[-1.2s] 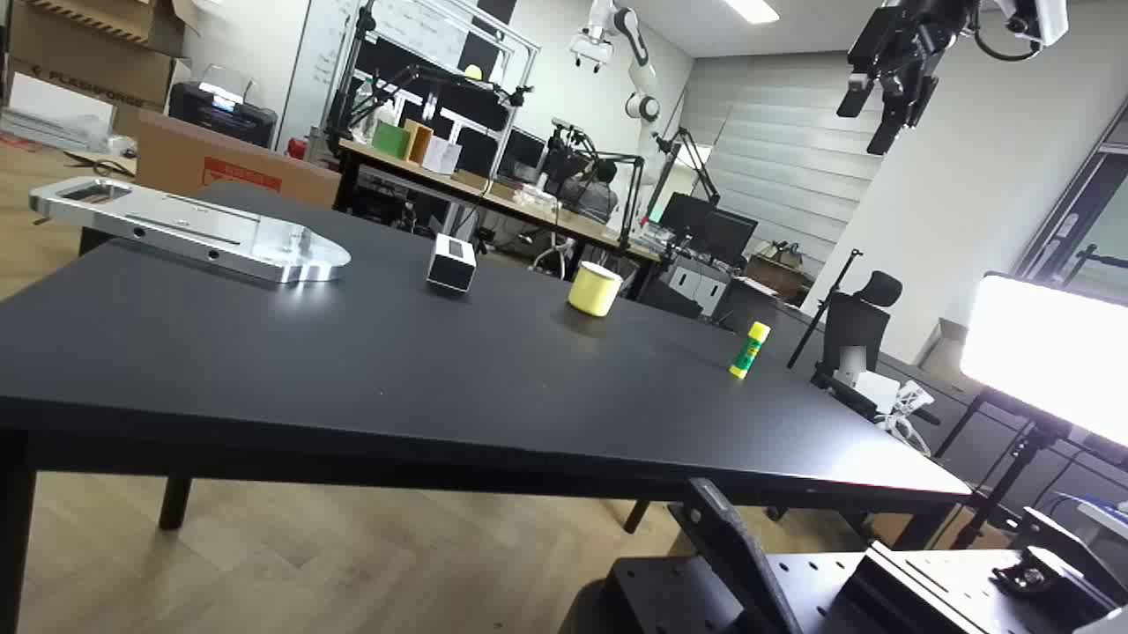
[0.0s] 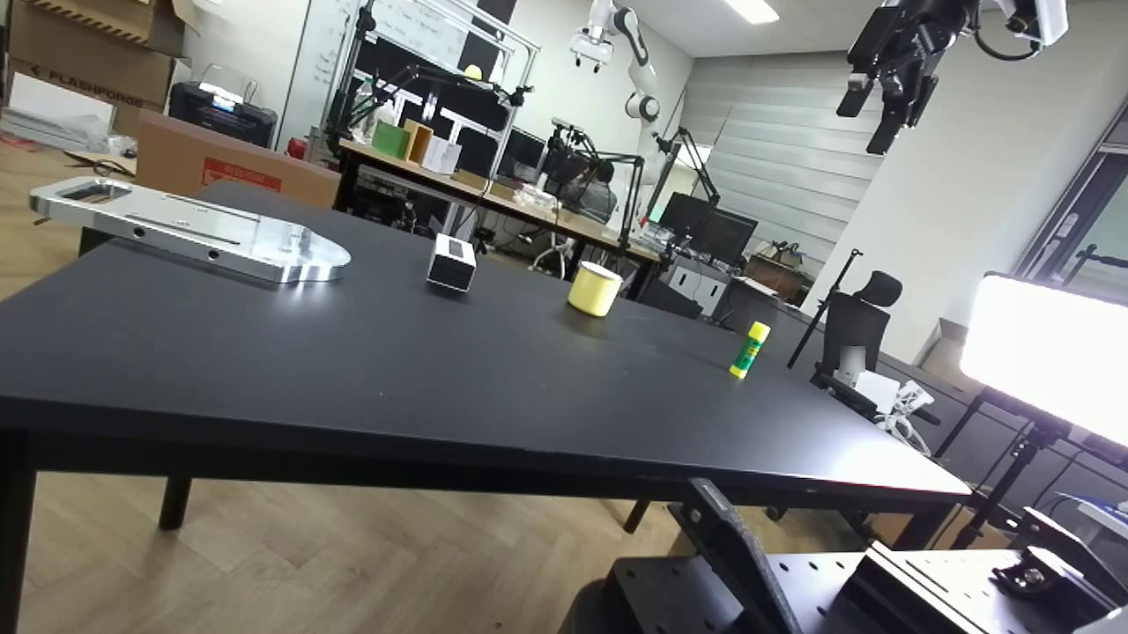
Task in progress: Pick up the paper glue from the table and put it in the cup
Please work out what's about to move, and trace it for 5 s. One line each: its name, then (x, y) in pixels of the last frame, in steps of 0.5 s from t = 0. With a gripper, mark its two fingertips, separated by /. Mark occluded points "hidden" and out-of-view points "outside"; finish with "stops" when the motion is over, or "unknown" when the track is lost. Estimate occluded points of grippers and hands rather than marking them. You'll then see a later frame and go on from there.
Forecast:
gripper: (872, 150)/(846, 116) (872, 150)/(846, 116) (872, 150)/(846, 116) (847, 165)/(819, 141) (837, 204)/(805, 192) (823, 246)/(790, 236) (795, 282)/(763, 271) (783, 303)/(750, 293) (778, 325)/(745, 315) (771, 338)/(742, 330) (759, 336)/(747, 333)

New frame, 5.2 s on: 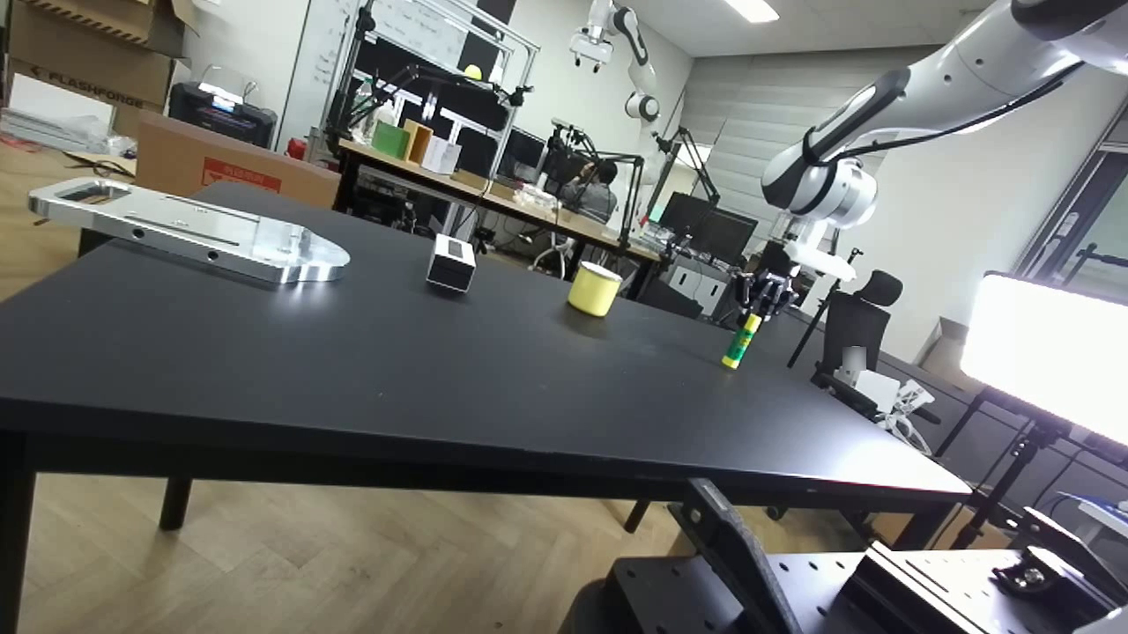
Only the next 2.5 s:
green and yellow glue stick: (742, 340) (703, 261) (652, 211) (628, 239) (611, 259) (600, 272)
gripper: (753, 328)/(741, 324) (715, 249)/(703, 245) (664, 197)/(652, 193) (635, 224)/(623, 220) (621, 246)/(608, 242) (615, 255)/(602, 251)

